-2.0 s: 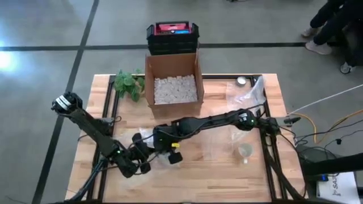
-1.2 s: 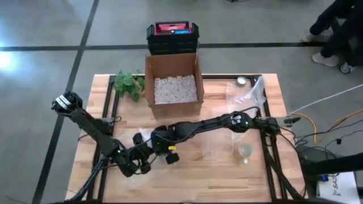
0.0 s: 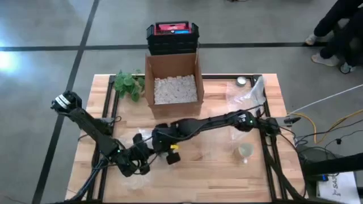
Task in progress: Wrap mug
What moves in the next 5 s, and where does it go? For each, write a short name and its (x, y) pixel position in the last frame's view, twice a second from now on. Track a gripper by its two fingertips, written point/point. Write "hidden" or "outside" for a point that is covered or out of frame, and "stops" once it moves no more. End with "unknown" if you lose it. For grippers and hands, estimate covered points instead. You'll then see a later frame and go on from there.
left gripper: (155, 149)/(157, 151) (154, 150)/(155, 152) (149, 155)/(149, 158) (135, 153)/(136, 155) (124, 155)/(126, 156) (117, 155)/(118, 156) (116, 156)/(118, 156) (117, 156)/(120, 157) (144, 153)/(145, 155) (159, 150)/(160, 151) (159, 151)/(160, 152)
right gripper: (155, 149)/(157, 151) (151, 148)/(153, 150) (152, 148)/(153, 150) (153, 147)/(154, 150) (159, 145)/(161, 147) (168, 143)/(169, 146) (168, 144)/(169, 147) (165, 144)/(166, 148) (162, 147)/(163, 150) stops

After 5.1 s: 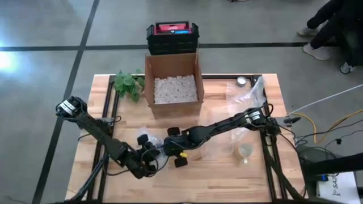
clear bubble wrap sheet: (151, 151) (153, 151) (154, 151) (154, 151) (154, 151) (154, 152) (155, 152) (156, 152) (157, 151) (158, 152) (159, 153)
left gripper: (159, 151)/(160, 152) (160, 152)/(161, 154) (161, 153)/(162, 155) (161, 154)/(162, 155) (161, 154)/(162, 155) (161, 154)/(162, 156) (160, 153)/(161, 155) (152, 150)/(154, 152) (145, 147)/(146, 149) (146, 146)/(147, 149) (151, 148)/(153, 150)

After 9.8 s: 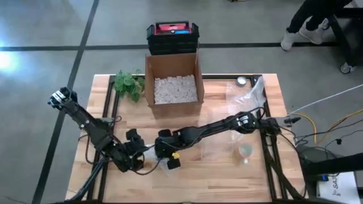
left gripper: (148, 147)/(149, 150) (158, 150)/(159, 152) (158, 150)/(159, 152) (159, 151)/(160, 154) (160, 151)/(160, 153) (157, 150)/(158, 153) (153, 150)/(154, 152) (149, 149)/(150, 151) (150, 151)/(151, 153) stops

